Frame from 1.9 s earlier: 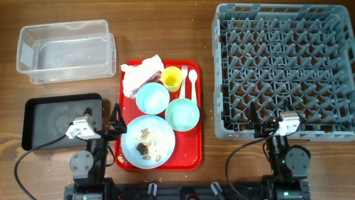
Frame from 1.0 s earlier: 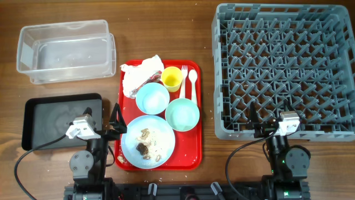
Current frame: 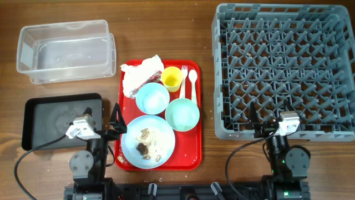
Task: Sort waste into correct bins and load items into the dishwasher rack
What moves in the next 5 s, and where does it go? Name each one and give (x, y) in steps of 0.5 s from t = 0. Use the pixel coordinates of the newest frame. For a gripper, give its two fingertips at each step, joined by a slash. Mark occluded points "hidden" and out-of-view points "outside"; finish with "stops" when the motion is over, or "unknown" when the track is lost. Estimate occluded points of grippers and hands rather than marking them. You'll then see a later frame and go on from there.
robot's left gripper: (90, 108)/(116, 105) (90, 108)/(116, 105) (90, 108)/(116, 105) (90, 108)/(116, 105) (90, 108)/(116, 105) (90, 108)/(116, 105) (111, 108)/(129, 108) (130, 115)/(135, 111) (125, 112)/(132, 109) (114, 108)/(128, 101) (107, 106)/(126, 91)

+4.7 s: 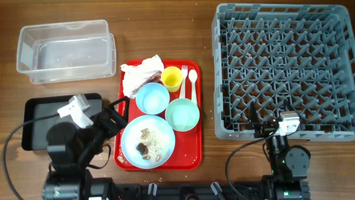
large white napkin: (142, 73) (142, 73) (142, 73) (142, 73) (142, 73) (142, 73) (143, 74) (140, 69) (136, 64) (131, 44) (60, 23)
red wrapper: (146, 83) (146, 83) (146, 83) (146, 83) (146, 83) (146, 83) (146, 83) (142, 84) (138, 86) stops
robot's left gripper: (111, 108)/(127, 98) (109, 106)/(126, 89) (111, 107)/(131, 88) (108, 70)/(132, 53) (125, 64)/(144, 56) (130, 73)/(144, 67) (137, 74)/(137, 74) (132, 63)/(132, 63) (130, 60)/(130, 60) (117, 43)/(117, 43) (51, 31)/(51, 31)

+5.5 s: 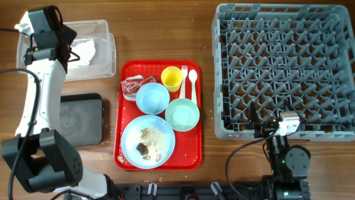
red wrapper: (138, 86) (138, 86) (138, 86) (138, 86) (138, 86) (138, 86) (137, 85) (118, 67) (95, 45) (81, 49) (75, 65)
robot's left gripper: (58, 39)/(62, 32) (117, 52)/(131, 44) (129, 72)/(147, 68) (131, 81)/(144, 71) (132, 87)/(141, 73) (135, 87)/(141, 77) (140, 82)/(140, 82) (138, 73)/(138, 73) (106, 34)/(106, 34) (56, 47)/(62, 28) (107, 48)/(127, 34)

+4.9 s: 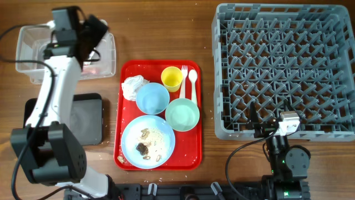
small crumpled white tissue: (134, 88) (134, 88) (134, 88) (134, 88) (136, 85) (113, 73) (85, 59) (79, 56) stops
robot's left gripper: (91, 44)/(107, 25) (127, 72)/(148, 66) (127, 88)/(148, 80) (129, 90)/(147, 82) (138, 85)/(139, 85) (97, 32)/(97, 32) (67, 51)/(81, 31) (59, 84)/(79, 56) (47, 105)/(60, 73) stops
robot's right gripper: (253, 103)/(284, 100) (253, 103)/(284, 100) (253, 103)/(284, 100) (253, 103)/(284, 100) (253, 103)/(284, 100) (253, 103)/(284, 100) (253, 103)/(284, 100) (253, 103)/(284, 100) (250, 102)/(279, 96) (278, 122)/(266, 102) (246, 50)/(260, 52)

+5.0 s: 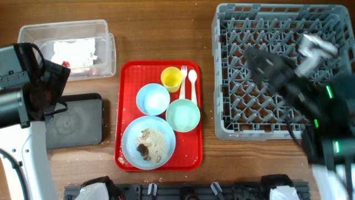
yellow cup: (172, 79) (172, 79) (172, 79) (172, 79) (172, 79) (171, 79) (200, 60) (247, 43) (253, 60) (259, 67) (265, 73)
robot's right gripper: (246, 50)/(260, 52) (153, 71)/(183, 61) (138, 73)/(163, 66) (151, 78)/(165, 76) (155, 78)/(163, 77) (157, 79)/(163, 78) (173, 58)/(173, 58) (260, 41)/(260, 41) (259, 58)/(259, 58) (277, 70)/(279, 73) (254, 55)/(254, 55)

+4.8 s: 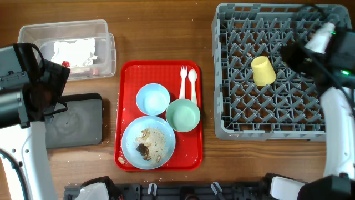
green bowl: (183, 116) (183, 116) (183, 116) (183, 116) (183, 115) (188, 113) (207, 105) (225, 98) (239, 90) (233, 84) (229, 81)
robot's right gripper: (279, 48)/(280, 48) (271, 71)/(271, 71) (183, 90)/(200, 86) (164, 127)/(178, 120) (171, 124)/(179, 120) (174, 121)/(174, 121) (256, 58)/(256, 58) (258, 77)/(258, 78) (243, 87)/(243, 87) (233, 82)/(233, 82) (232, 78)/(232, 78)

